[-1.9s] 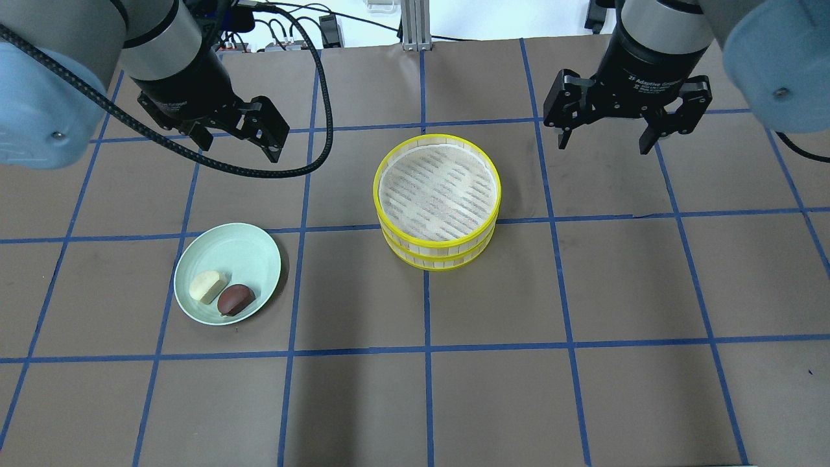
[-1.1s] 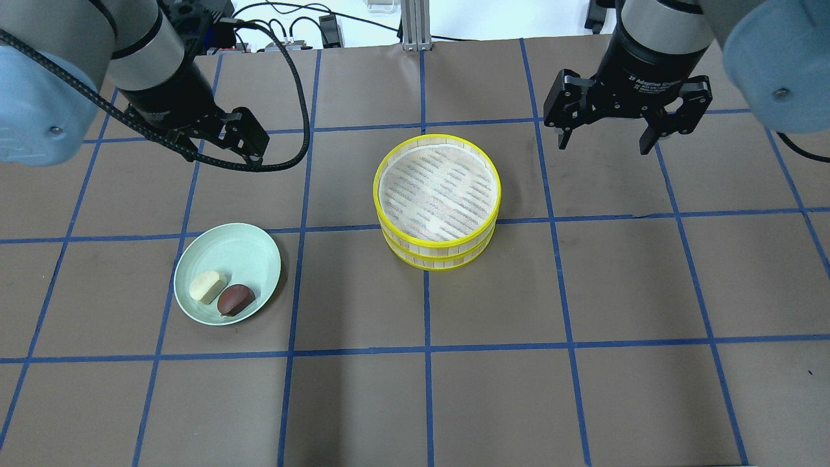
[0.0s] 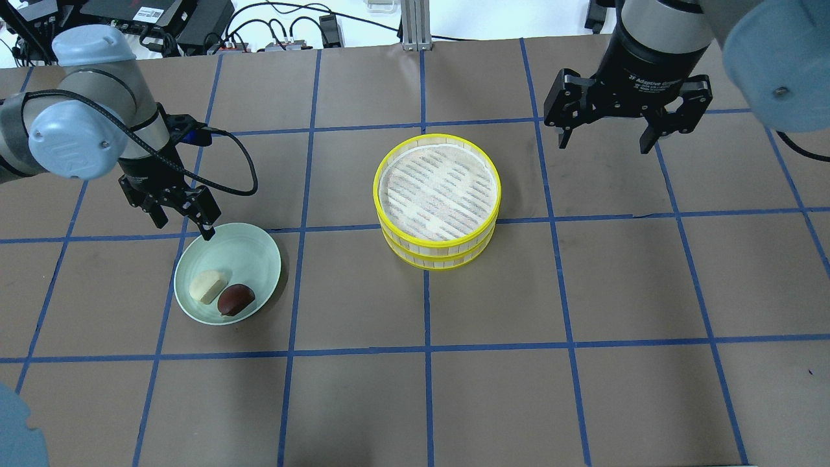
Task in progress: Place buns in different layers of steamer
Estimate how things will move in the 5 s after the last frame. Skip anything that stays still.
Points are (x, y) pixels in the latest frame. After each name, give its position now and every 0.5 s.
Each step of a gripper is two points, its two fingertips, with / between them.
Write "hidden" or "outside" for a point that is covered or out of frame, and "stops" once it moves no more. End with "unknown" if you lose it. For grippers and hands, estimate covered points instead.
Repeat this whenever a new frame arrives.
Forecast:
white bun: (207, 287) (207, 287) (207, 287) (207, 287) (207, 287) (207, 287) (207, 287) (207, 287) (205, 287) (200, 270) (199, 234)
robot's left gripper: (168, 230)/(212, 240) (182, 245)/(218, 259) (181, 255)/(216, 270) (185, 264)/(219, 279) (190, 268)/(221, 281) (194, 271)/(223, 283) (197, 273)/(224, 284) (200, 280)/(226, 291) (207, 284)/(221, 290) (204, 267)/(209, 269) (190, 226)/(195, 229)
robot's right gripper: (564, 142)/(638, 147) (565, 143)/(639, 148) (566, 143)/(640, 148) (566, 143)/(640, 148) (566, 143)/(640, 148) (556, 144)/(628, 150) (499, 145)/(559, 151) (483, 169)/(536, 174) (481, 188)/(528, 191) (491, 192)/(515, 194) (498, 191)/(508, 192)

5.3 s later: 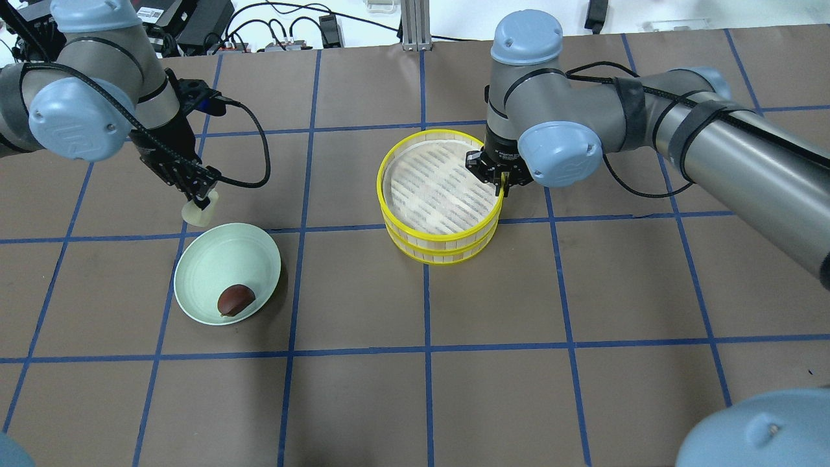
white bun: (198, 209) (245, 196) (265, 191) (330, 178) (407, 169) (436, 190) (444, 181) (451, 171) (464, 174) (466, 176) hidden
yellow-rimmed steamer layer: (440, 189) (442, 174) (477, 157) (550, 146) (597, 151) (600, 154) (599, 155) (597, 156) (574, 155) (524, 156) (463, 164)
robot's left gripper: (202, 207)/(206, 208) (248, 190)/(253, 192) (270, 183)/(275, 184) (330, 167)/(336, 167) (409, 161)/(414, 161) (437, 184)/(443, 183) (425, 183)/(453, 180) (410, 173)/(450, 169) (363, 170)/(405, 173) (286, 182)/(329, 190) (232, 217)/(266, 235)
robot's right gripper: (500, 190)/(506, 191) (505, 177)/(510, 177) (546, 159)/(552, 160) (628, 145)/(634, 146) (674, 150)/(681, 150) (677, 153)/(684, 154) (676, 154)/(683, 154) (673, 154)/(680, 155) (665, 155)/(671, 156) (593, 154)/(599, 154) (522, 164)/(527, 164)

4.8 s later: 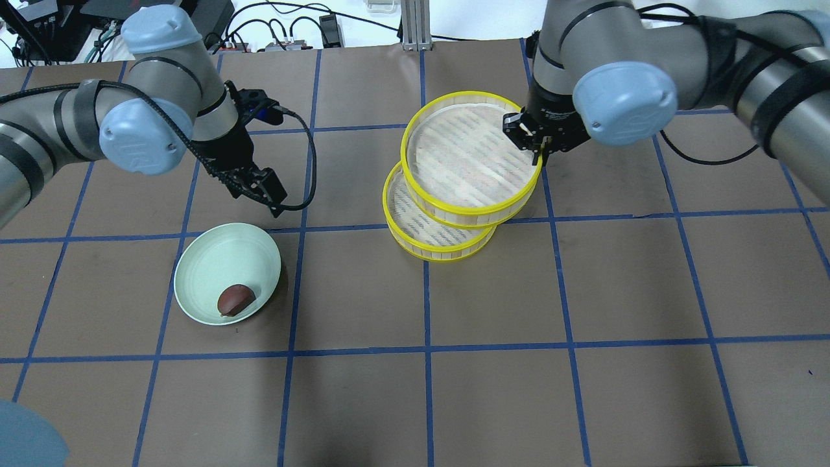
brown bun: (236, 300) (236, 300) (236, 300) (237, 300) (238, 300) (238, 300) (232, 281) (227, 229) (263, 194) (305, 174) (353, 167)
yellow-rimmed steamer layer: (471, 160) (445, 173) (440, 180) (440, 184) stops
robot's left gripper: (242, 199)/(279, 217) (219, 249)/(251, 269) (217, 271)/(247, 290) (217, 290)/(247, 308) (224, 296)/(246, 309) (234, 300)/(246, 306) (231, 281)/(235, 283) (223, 231)/(228, 233) (254, 185)/(258, 186) (307, 169)/(312, 170) (355, 164)/(360, 164)
robot's right gripper: (536, 160)/(541, 160) (507, 172)/(512, 173) (501, 180)/(506, 181) (501, 183)/(506, 184) (500, 185)/(505, 185) (500, 187)/(505, 187) (502, 186)/(507, 186) (502, 183)/(506, 184) (501, 185)/(506, 185) (500, 186)/(509, 186) (492, 169)/(526, 171)

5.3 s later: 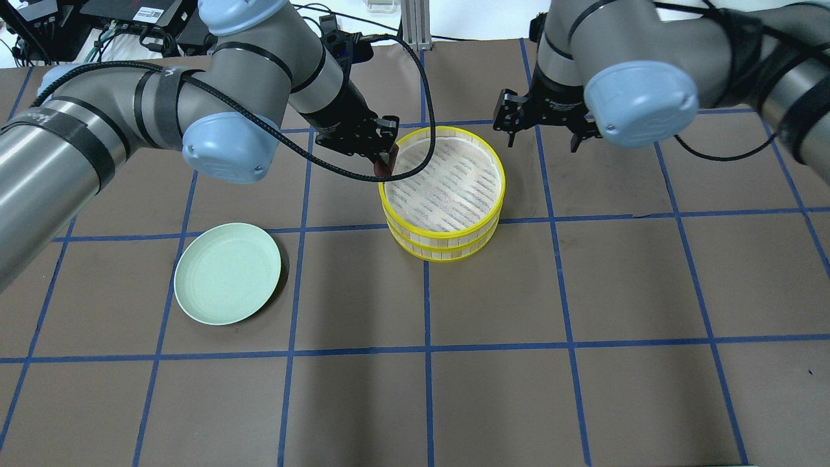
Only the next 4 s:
brown bun: (385, 162) (424, 161) (438, 156) (443, 143) (418, 150) stops
robot's left gripper: (382, 162)/(386, 161) (422, 160)/(426, 159) (421, 160)/(444, 154) (407, 158)/(453, 144) (385, 154)/(435, 143) (324, 161)/(380, 162) (260, 180)/(324, 185) (242, 179)/(306, 192) (231, 187)/(295, 199)
robot's right gripper: (511, 142)/(568, 147) (564, 140)/(630, 145) (572, 148)/(641, 153) (572, 152)/(641, 155) (567, 155)/(635, 157) (551, 156)/(616, 158) (547, 158)/(611, 160) (550, 152)/(615, 154) (556, 138)/(623, 139)

